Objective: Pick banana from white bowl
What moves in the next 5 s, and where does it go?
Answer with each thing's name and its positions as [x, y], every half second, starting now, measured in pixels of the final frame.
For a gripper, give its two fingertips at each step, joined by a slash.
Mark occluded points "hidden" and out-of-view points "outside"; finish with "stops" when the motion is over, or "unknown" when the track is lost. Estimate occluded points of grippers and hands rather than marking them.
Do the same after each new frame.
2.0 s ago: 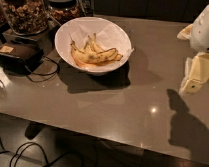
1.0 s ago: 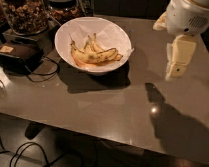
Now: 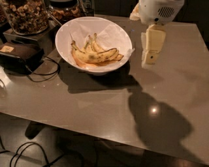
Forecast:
robot gripper: [147, 67]/[133, 18] [130, 59]/[118, 18] [120, 57]/[110, 23] [113, 57]/[106, 29] [110, 57]/[104, 35] [108, 58]/[104, 38] [106, 59]/[103, 42] [105, 62]/[102, 45] [105, 64]/[102, 47] [105, 65]/[102, 49] [105, 65]/[103, 50]

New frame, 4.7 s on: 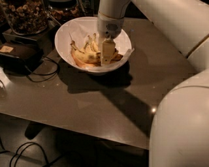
spotted yellow banana: [94, 56] [94, 56] [96, 57] [98, 57] [98, 56] [100, 57] [101, 57] [101, 57] [100, 58] stops
robot gripper: [105, 65]/[102, 49] [105, 65]/[103, 50] [106, 63]/[104, 53] [107, 61]/[105, 54] [106, 58]/[104, 51] [107, 57]/[104, 50] [107, 57]/[104, 49] [107, 57]/[105, 49] [109, 61]/[104, 39] [111, 65]/[104, 29] [111, 64]/[106, 30]

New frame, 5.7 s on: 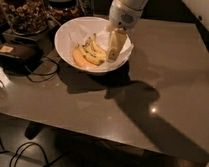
robot gripper: [110, 61]/[109, 30] [110, 59]/[109, 34] [109, 56]/[109, 37] [109, 56]/[108, 40] [108, 56]/[108, 43] [107, 57]/[107, 46] [108, 59]/[108, 48] [110, 61]/[109, 51] [111, 62]/[110, 53] stops

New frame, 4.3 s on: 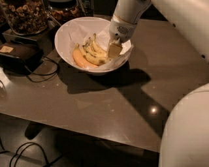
spotted yellow banana: [99, 59] [99, 59] [99, 59] [99, 59] [99, 59] [99, 59] [99, 59] [101, 59] [108, 58] [112, 57] [115, 55]
robot gripper: [110, 62]/[110, 53] [110, 62]/[110, 54] [110, 62]/[110, 54] [110, 62]/[110, 54] [109, 62]/[109, 54] [109, 62]/[109, 54] [109, 62]/[109, 54] [110, 61]/[109, 54] [112, 58]/[111, 52] [114, 54]/[112, 48] [116, 50]/[113, 45]

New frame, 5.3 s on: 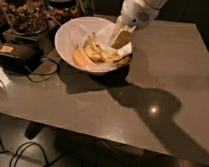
robot gripper: [114, 48]/[112, 44] [114, 48]/[111, 44] [114, 48]/[111, 44] [114, 53]/[112, 39] [117, 61]/[113, 28] [119, 64]/[115, 21] [119, 64]/[117, 23] [114, 59]/[114, 34] [113, 56]/[113, 40] [113, 57]/[112, 43] [113, 61]/[113, 47]

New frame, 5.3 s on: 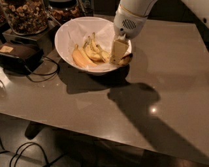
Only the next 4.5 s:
spotted yellow banana: [115, 59] [115, 59] [115, 59] [115, 59] [115, 59] [115, 58] [115, 58] [114, 59] [115, 57] [118, 53]
robot gripper: [114, 65]/[114, 50] [114, 64]/[114, 51] [115, 63]/[116, 51] [115, 62]/[116, 50] [115, 62]/[115, 50] [115, 64]/[116, 53] [115, 66]/[116, 54] [115, 66]/[116, 56] [116, 64]/[117, 55] [120, 60]/[119, 52]

